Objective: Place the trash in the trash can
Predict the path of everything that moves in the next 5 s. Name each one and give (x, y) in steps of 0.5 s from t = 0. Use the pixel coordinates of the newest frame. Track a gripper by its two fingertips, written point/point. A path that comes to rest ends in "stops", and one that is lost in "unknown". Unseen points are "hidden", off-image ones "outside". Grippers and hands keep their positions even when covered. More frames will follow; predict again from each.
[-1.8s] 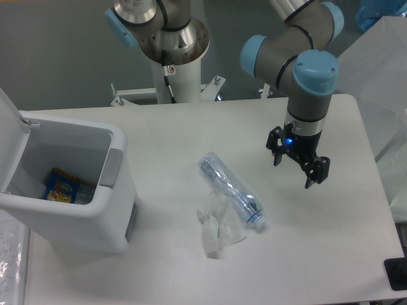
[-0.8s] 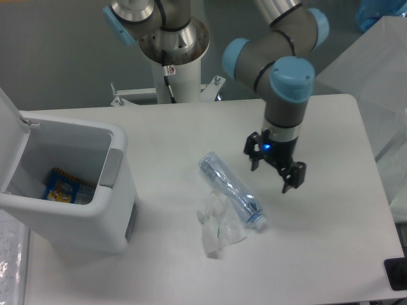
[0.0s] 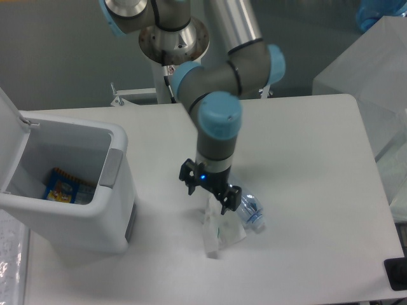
crumpled white plastic wrapper: (220, 225) (220, 226) (221, 229) (223, 244) (215, 264) (169, 231) (115, 184) (68, 169) (62, 188) (72, 196) (72, 196)
gripper: (220, 212)/(190, 194) (222, 217)/(195, 201) (210, 215)/(210, 215) (211, 221)/(211, 221) (201, 251)/(201, 251) (172, 228)/(172, 228) (104, 155)/(104, 155) (59, 135)/(53, 131) (72, 141)/(29, 114) (193, 185)/(146, 170) (279, 224)/(238, 219)

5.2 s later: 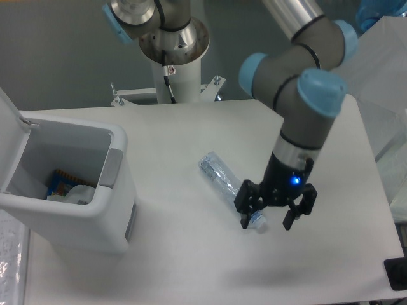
clear plastic bottle: (231, 191) (231, 191) (231, 191) (231, 191) (231, 191) (231, 191) (232, 189) (236, 189) (234, 194) (223, 206) (213, 217)
gripper: (287, 229)/(247, 227) (279, 221)/(243, 224) (276, 226)/(242, 235) (278, 222)/(246, 234) (269, 227)/(248, 236) (273, 225)/(252, 234) (266, 225)/(254, 230) (264, 226)/(257, 229) (273, 229)/(268, 231) (261, 236)/(259, 237) (242, 236)/(241, 237)

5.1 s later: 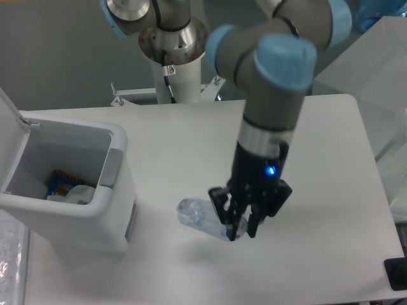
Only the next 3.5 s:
crumpled white plastic wrapper: (72, 196) (72, 196) (72, 196) (72, 196) hidden (64, 196) stops
clear plastic bottle: (211, 219) (174, 211) (118, 163) (68, 141) (69, 177) (66, 176) stops
gripper: (240, 235)/(239, 235) (191, 215)/(188, 215) (125, 134)/(122, 133) (50, 111)/(47, 110) (78, 137)/(24, 110) (124, 157)/(69, 135) (264, 176)/(219, 162) (295, 191)/(261, 173)

